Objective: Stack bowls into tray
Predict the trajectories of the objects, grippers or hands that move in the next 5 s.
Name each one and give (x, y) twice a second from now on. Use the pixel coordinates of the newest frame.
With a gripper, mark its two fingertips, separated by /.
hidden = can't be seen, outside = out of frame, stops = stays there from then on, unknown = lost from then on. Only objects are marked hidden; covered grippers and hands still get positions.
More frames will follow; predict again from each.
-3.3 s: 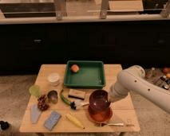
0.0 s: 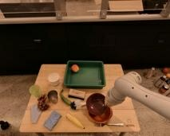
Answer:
dark purple bowl: (97, 104) (97, 106) (100, 110) (100, 110) (100, 110) (100, 110) (100, 110) (100, 110) (100, 107) (99, 104) (99, 101)
red-orange bowl: (100, 112) (100, 112) (100, 112) (100, 112) (100, 112) (100, 112) (100, 112) (100, 112) (100, 109) (100, 106) (100, 104)
robot's right gripper: (109, 107)/(105, 107) (115, 109)/(101, 107) (120, 113)/(100, 110) (121, 115)/(101, 112) (121, 116)/(102, 112) (120, 113)/(102, 110) (119, 115)/(103, 112) (113, 115)/(103, 113) (108, 114)/(106, 114) (107, 113)/(106, 112) (108, 110)/(107, 110)

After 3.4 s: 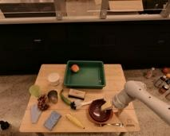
dark purple bowl: (100, 110) (100, 107) (99, 105) (99, 102) (99, 99) (99, 96) (99, 93) (98, 91) (96, 88) (94, 86) (92, 84)
red-orange bowl: (100, 112) (100, 110) (100, 107) (100, 104) (99, 101) (99, 99) (99, 96) (98, 93) (96, 91) (94, 88) (92, 86)
robot's right gripper: (115, 115)/(103, 112) (109, 114)/(106, 114) (107, 113)/(106, 113) (108, 110)/(107, 110) (109, 106)/(108, 106) (109, 103)/(109, 103) (108, 99)/(107, 99) (107, 97)/(106, 97) (104, 94)/(103, 94) (103, 92)/(102, 92) (102, 90)/(101, 90)

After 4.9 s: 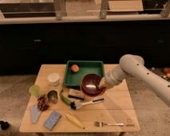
dark purple bowl: (92, 84) (91, 83) (89, 81) (88, 79) (86, 78) (85, 76) (83, 74) (82, 73) (81, 72) (81, 70) (81, 69)
red-orange bowl: (93, 87) (91, 85) (90, 83) (88, 82) (86, 80) (85, 78) (83, 76) (82, 75) (82, 74) (81, 72) (81, 71)
robot's right gripper: (102, 90)/(101, 90) (100, 88)/(99, 88) (98, 86)/(97, 86) (97, 84)/(96, 84) (95, 83)/(94, 83) (94, 81)/(93, 81) (92, 80)/(92, 80) (91, 79)/(90, 79) (91, 78)/(90, 77) (89, 76)/(89, 76) (88, 75)/(87, 75)

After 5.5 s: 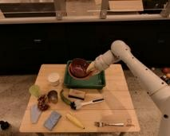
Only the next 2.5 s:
dark purple bowl: (80, 68) (78, 67) (78, 66) (79, 66) (84, 66) (85, 69)
red-orange bowl: (80, 70) (78, 69) (78, 68) (79, 67) (84, 68) (85, 71)
robot's right gripper: (88, 75)/(87, 74) (87, 74)/(86, 74) (86, 74)/(85, 73) (87, 73)/(86, 72) (91, 74)/(90, 73) (92, 76)/(91, 75)

